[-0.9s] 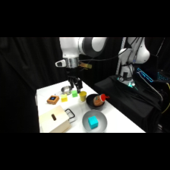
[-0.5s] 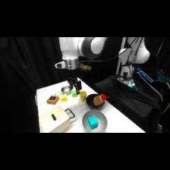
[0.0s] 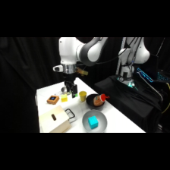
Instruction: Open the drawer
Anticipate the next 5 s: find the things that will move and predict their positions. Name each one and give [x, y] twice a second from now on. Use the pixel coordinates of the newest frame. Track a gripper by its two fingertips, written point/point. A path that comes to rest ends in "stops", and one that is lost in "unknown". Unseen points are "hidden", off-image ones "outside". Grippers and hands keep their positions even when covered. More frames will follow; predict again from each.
wooden drawer with red front and black handle: [61, 118] [61, 118] [61, 118] [61, 118] [61, 118] [61, 118] [61, 118] [62, 117] [65, 116] [69, 114] [71, 113]
gripper: [68, 91]/[74, 97] [66, 94]/[71, 100] [65, 99]/[70, 106] [65, 103]/[69, 110] [65, 105]/[69, 112] [66, 107]/[70, 114] [66, 108]/[70, 114] [67, 107]/[71, 113] [69, 105]/[73, 111] [73, 104]/[78, 110] [75, 102]/[80, 108]

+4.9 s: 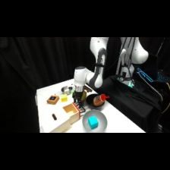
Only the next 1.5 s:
gripper: [75, 102]/[80, 108] [76, 100]/[82, 105] [78, 92]/[84, 97] [77, 85]/[82, 90]

